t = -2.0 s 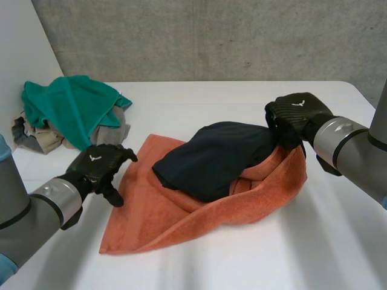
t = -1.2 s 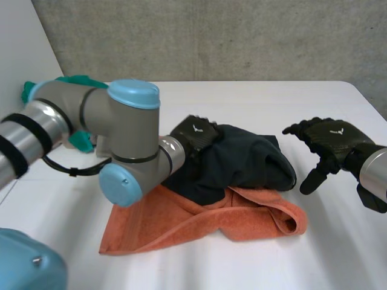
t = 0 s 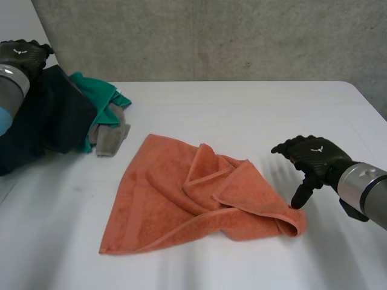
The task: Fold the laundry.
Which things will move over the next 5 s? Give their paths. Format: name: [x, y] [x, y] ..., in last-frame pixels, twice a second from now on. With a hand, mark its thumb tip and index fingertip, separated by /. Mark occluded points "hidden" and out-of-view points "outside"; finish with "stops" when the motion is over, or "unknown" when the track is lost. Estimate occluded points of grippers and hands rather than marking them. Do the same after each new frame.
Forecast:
orange towel: [191, 197] [191, 197] [202, 183] [215, 166] [223, 83] [224, 127] [222, 146] [221, 150] [229, 156] [228, 156] [225, 155]
black garment: [41, 118] [45, 139] [46, 144] stops
left robot hand: [33, 82]/[53, 51] [124, 222]/[150, 169] [141, 215]/[160, 174] [140, 170]/[147, 151] [114, 33]/[121, 25] [127, 129]/[136, 111] [127, 167]/[138, 147] [120, 176]/[133, 157] [108, 165]/[120, 146] [109, 161]/[121, 141] [108, 164]/[119, 146]
right robot hand: [295, 205]/[272, 151] [280, 211]/[253, 180] [298, 174]/[279, 151] [325, 126]/[316, 109] [343, 55]/[348, 41] [322, 142]/[325, 129] [317, 172]/[302, 157] [318, 178]/[281, 159] [364, 132]/[346, 112] [313, 177]/[276, 156] [319, 177]/[292, 164]

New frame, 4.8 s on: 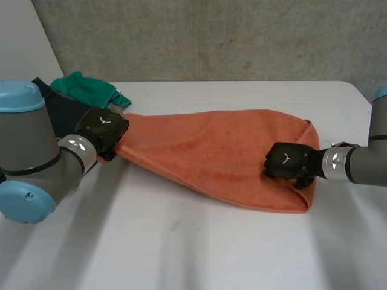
orange towel: [227, 156] [223, 154] [227, 88] [227, 79] [225, 129] [238, 171] [230, 161] [230, 138] [233, 114] [237, 91] [239, 124]
left robot hand: [111, 158]/[121, 139] [103, 175]/[115, 156] [88, 52]/[97, 45] [100, 71]/[108, 60] [113, 150]/[123, 135] [104, 216]/[123, 196] [107, 160]/[121, 142] [109, 119]/[119, 102] [109, 91]/[118, 73] [109, 62]/[117, 43] [106, 115]/[120, 96]
right robot hand: [299, 185]/[267, 173] [349, 163]/[330, 151] outside [351, 95]/[343, 82] [345, 159]/[336, 145] [378, 207]/[368, 192] [383, 162]/[367, 141] [378, 124]/[364, 102] [374, 91]/[363, 72] [369, 59]/[362, 41] [375, 112]/[365, 96]

